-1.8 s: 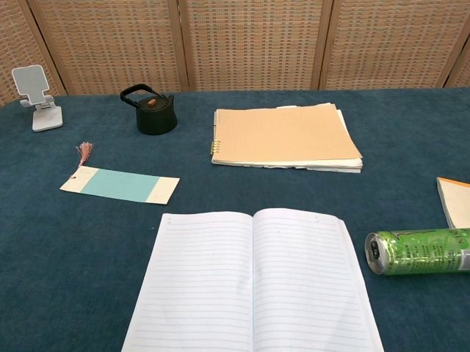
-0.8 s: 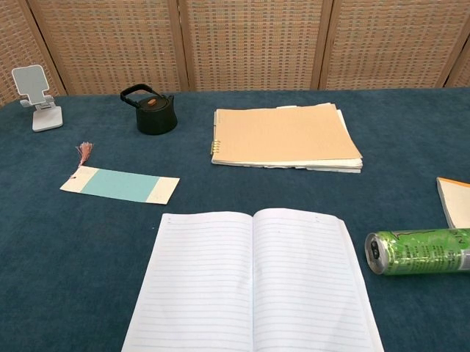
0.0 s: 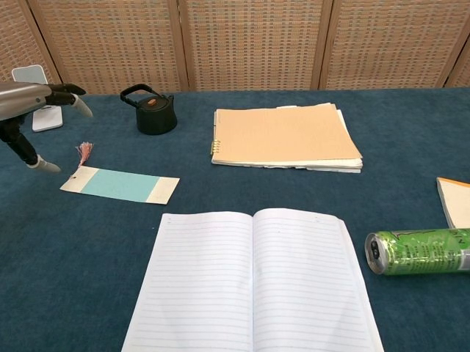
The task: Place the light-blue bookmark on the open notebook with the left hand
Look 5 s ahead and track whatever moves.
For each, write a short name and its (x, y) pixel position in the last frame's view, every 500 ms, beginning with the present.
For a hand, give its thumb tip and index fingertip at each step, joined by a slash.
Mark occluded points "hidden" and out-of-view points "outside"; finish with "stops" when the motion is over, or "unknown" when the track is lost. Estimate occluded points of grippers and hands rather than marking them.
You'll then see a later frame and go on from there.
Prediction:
light-blue bookmark with pink tassel: (120, 184) (120, 184) (120, 184) (120, 184) (119, 186) (120, 184) (140, 173) (170, 157) (195, 180) (209, 217) (209, 251)
left robot hand: (59, 170)/(92, 116) (94, 187)/(123, 145) (106, 198)/(133, 161) (111, 203)/(136, 168) (113, 204)/(136, 172) (115, 202)/(136, 172) (132, 192)/(158, 162) (156, 177)/(192, 146) (175, 196)/(219, 170) (185, 227)/(234, 210) (184, 251)/(236, 242)

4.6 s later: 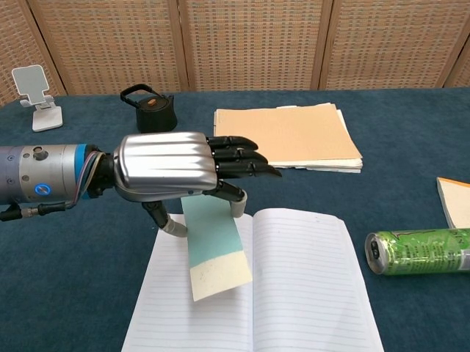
light-blue bookmark with pink tassel: (211, 224) (208, 258) (216, 269) (217, 276) (217, 276) (217, 276) (217, 276) (219, 276) (226, 276) stops
left robot hand: (187, 233)/(236, 216) (184, 256)/(236, 249) (191, 265)/(247, 260) (187, 270)/(267, 260) (166, 265)/(255, 228) (164, 230)/(229, 233) (160, 224)/(211, 239) (166, 227)/(212, 243) (176, 228)/(221, 244) stops

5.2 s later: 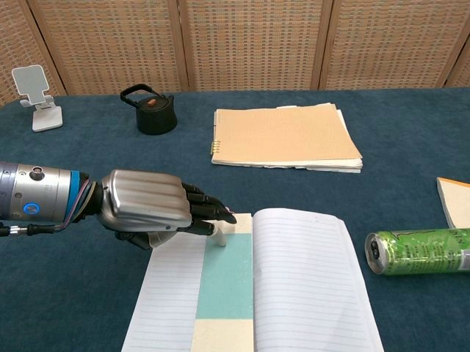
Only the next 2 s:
left robot hand: (178, 230)/(223, 245) (179, 230)/(225, 245) (181, 225)/(230, 238) (154, 147)/(212, 127) (3, 175)/(29, 82)

